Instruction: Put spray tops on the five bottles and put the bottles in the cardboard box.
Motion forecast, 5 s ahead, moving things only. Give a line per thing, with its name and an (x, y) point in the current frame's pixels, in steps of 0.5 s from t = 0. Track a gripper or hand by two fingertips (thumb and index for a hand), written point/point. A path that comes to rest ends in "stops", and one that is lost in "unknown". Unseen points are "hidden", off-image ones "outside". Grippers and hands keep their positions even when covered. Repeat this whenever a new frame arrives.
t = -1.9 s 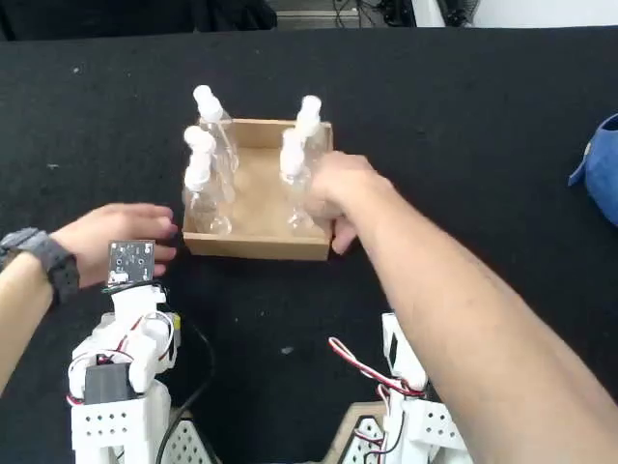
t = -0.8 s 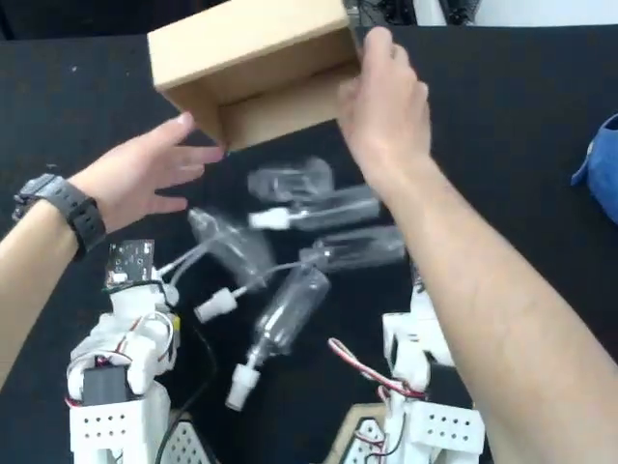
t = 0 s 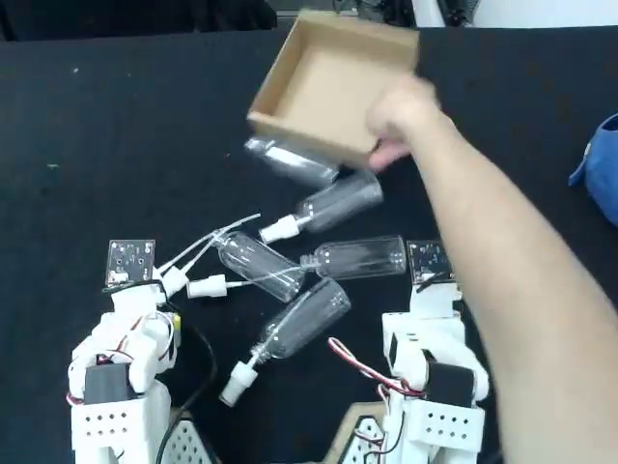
cardboard box: (334, 90) (316, 110) (319, 110) (319, 110) (315, 115) (296, 138) (280, 161) (280, 167) stops
clear plastic bottle: (260, 265) (258, 268) (259, 267) (258, 267) (256, 270) (255, 278) (255, 286) (257, 293) stops
clear plastic bottle: (303, 320) (306, 330) (304, 326) (304, 326) (304, 326) (306, 328) (307, 331) (310, 337) stops
clear plastic bottle: (355, 257) (360, 276) (359, 273) (359, 273) (360, 273) (361, 275) (362, 278) (363, 283) stops
clear plastic bottle: (339, 201) (350, 222) (372, 182) (346, 181) (345, 214) (346, 226) (348, 238) (348, 244) stops
clear plastic bottle: (293, 161) (251, 197) (251, 199) (251, 198) (250, 198) (247, 219) (244, 240) (246, 247) stops
white spray top: (238, 283) (238, 285) (238, 285) (238, 285) (238, 286) (238, 291) (238, 295) stops
white spray top: (302, 219) (309, 225) (334, 197) (285, 216) (225, 233) (230, 250) (235, 268) (237, 279) stops
white spray top: (187, 267) (187, 267) (187, 267) (187, 265) (187, 262) (189, 269) (190, 277) (193, 283) stops
white spray top: (174, 260) (174, 260) (174, 260) (173, 259) (168, 258) (167, 264) (166, 270) (166, 275) stops
hand on the right: (373, 124)/(410, 92) (355, 240)/(328, 201) (382, 201)/(361, 153) (358, 198)/(346, 152) (361, 223)/(343, 182) (349, 207)/(347, 163) (339, 193)/(352, 147) (341, 174)/(365, 121) outside outside outside

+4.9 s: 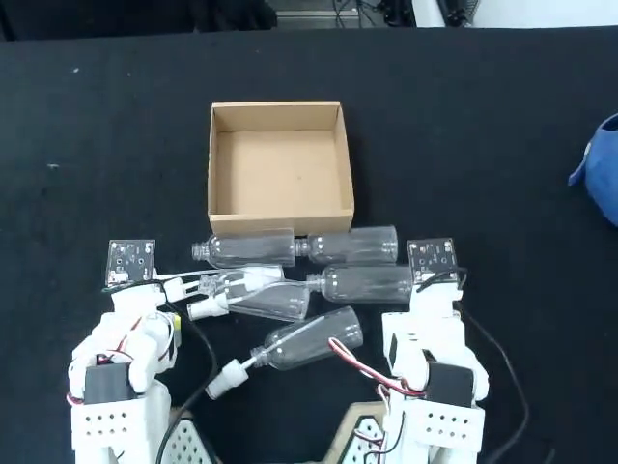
left gripper: (166, 307)/(156, 307) (166, 307)/(156, 307) (166, 307)/(156, 307) (166, 307)/(156, 307) (166, 307)/(157, 307) (167, 307)/(157, 307) (132, 274)/(121, 276) (110, 247)/(98, 249) (161, 269)/(118, 271) (141, 270)/(102, 276) (174, 281)/(141, 276)
right gripper: (413, 302)/(423, 302) (413, 302)/(423, 302) (413, 302)/(423, 302) (413, 302)/(423, 302) (413, 302)/(423, 302) (413, 302)/(423, 302) (426, 254)/(471, 251) (440, 223)/(493, 216) (317, 259)/(355, 235) (253, 296)/(276, 263) (310, 288)/(340, 265)

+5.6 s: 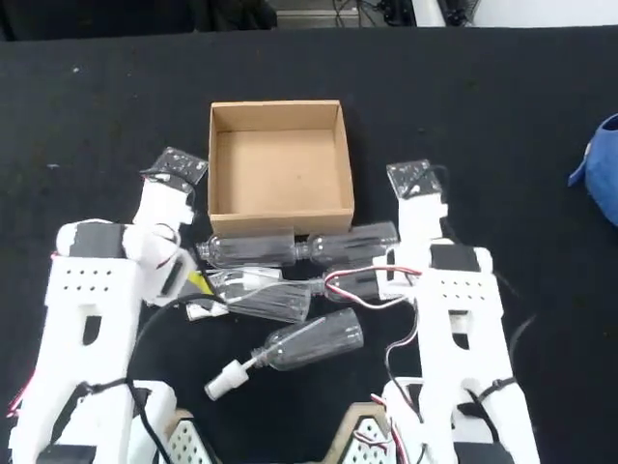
clear plastic bottle: (258, 296) (258, 296) (258, 298) (261, 302) (262, 307) (263, 312) (263, 317) (238, 309) (115, 266) (59, 273) (53, 292)
left gripper: (214, 295)/(186, 276) (157, 268)/(124, 257) (248, 327)/(235, 283) (261, 338)/(245, 288) (266, 342)/(251, 292) (268, 341)/(253, 295) (269, 340)/(256, 298) (246, 327)/(229, 291) (137, 272)/(98, 261) (87, 256)/(39, 274) (63, 269)/(26, 297)
right gripper: (379, 278)/(417, 268) (380, 275)/(417, 268) (421, 273)/(458, 273) stops

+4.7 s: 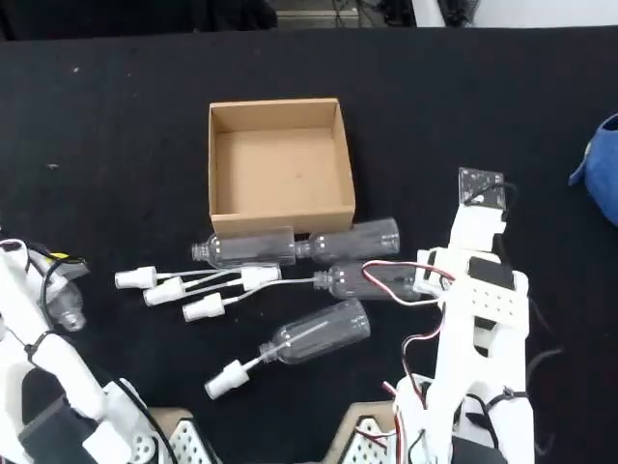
clear plastic bottle: (54, 288) (53, 295) (56, 294) (58, 294) (59, 293) (58, 291) (57, 295) (54, 309) (56, 306) (56, 306) (48, 314)
left gripper: (83, 260)/(34, 290) (50, 276)/(21, 302) (59, 289)/(36, 293) (68, 303)/(51, 285) (56, 306)/(44, 280) (39, 278)/(21, 282) (47, 251)/(15, 296) (17, 297)/(0, 332) (28, 301)/(7, 320) (64, 325)/(31, 296) (69, 332)/(34, 302)
right gripper: (421, 275)/(458, 276) (421, 275)/(458, 276) (421, 275)/(458, 276) (421, 275)/(458, 276) (421, 275)/(458, 276) (421, 275)/(458, 276) (421, 275)/(458, 276) (421, 275)/(458, 276) (421, 275)/(458, 276) (421, 275)/(458, 276) (408, 274)/(445, 273)

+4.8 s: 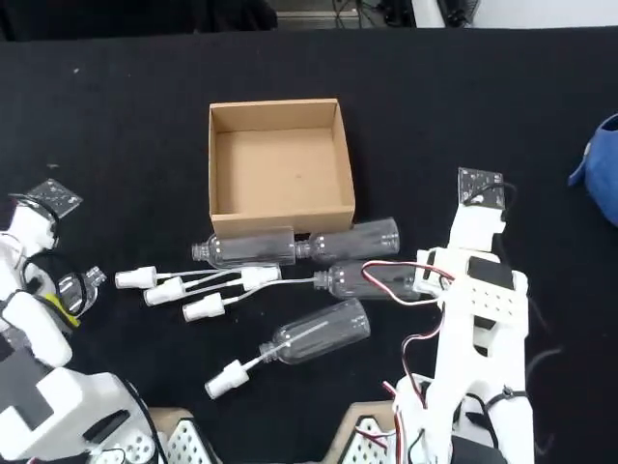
clear plastic bottle: (56, 306) (37, 325) (17, 343) (4, 355) (1, 357) (1, 356) (1, 352) (5, 346) (15, 275) (79, 246) (156, 228)
clear plastic bottle: (318, 333) (318, 333) (318, 333) (318, 333) (318, 333) (318, 333) (316, 330) hidden (295, 324) stops
white spray top: (255, 362) (255, 362) (255, 362) (255, 362) hidden hidden hidden hidden (228, 64) (252, 66) (283, 68)
left gripper: (77, 325)/(41, 294) (56, 342)/(24, 314) (35, 359)/(7, 335) (18, 368)/(0, 346) (10, 368)/(0, 347) (10, 367)/(0, 346) (14, 362)/(0, 342) (23, 352)/(0, 338) (40, 264)/(0, 264) (106, 238)/(60, 236) (183, 228)/(135, 220)
right gripper: (421, 275)/(458, 276) (389, 273)/(426, 267) (357, 272)/(393, 257) (279, 328)/(297, 299) (229, 384)/(230, 350) (228, 392)/(221, 370) (201, 378)/(198, 361) (160, 274)/(172, 256) (190, 86)/(220, 68) (228, 44)/(263, 31) (268, 39)/(305, 32)

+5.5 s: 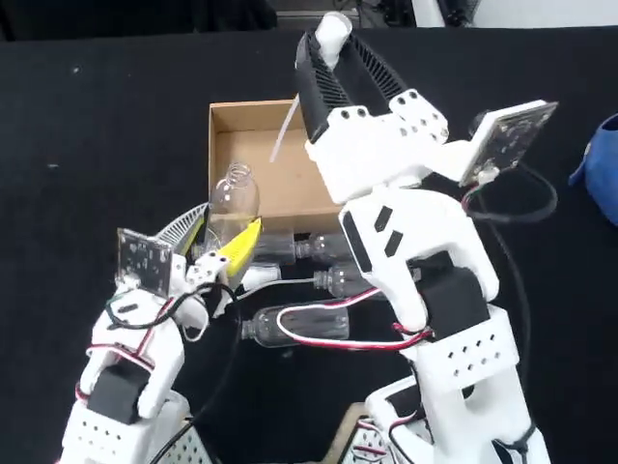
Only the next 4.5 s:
clear plastic bottle: (233, 210) (237, 209) (238, 209) (238, 209) (238, 209) (238, 209) (151, 196) (54, 178) hidden hidden
white spray top: (314, 71) (273, 89) (266, 90) (259, 112) (244, 166) (240, 178) (145, 159) (44, 151) hidden hidden
left gripper: (261, 218)/(210, 203) (265, 216)/(215, 201) (266, 216)/(215, 201) (266, 216)/(215, 201) (266, 216)/(215, 201) (266, 216)/(215, 201) (180, 192)/(128, 194) (81, 167)/(37, 185) (3, 163)/(0, 189) (0, 174)/(0, 201)
right gripper: (308, 34)/(347, 33) (264, 53)/(301, 53) (255, 55)/(292, 53) (245, 84)/(278, 80) (207, 144)/(248, 118) (294, 153)/(316, 140) (339, 176)/(357, 171) (355, 195)/(372, 192) stops

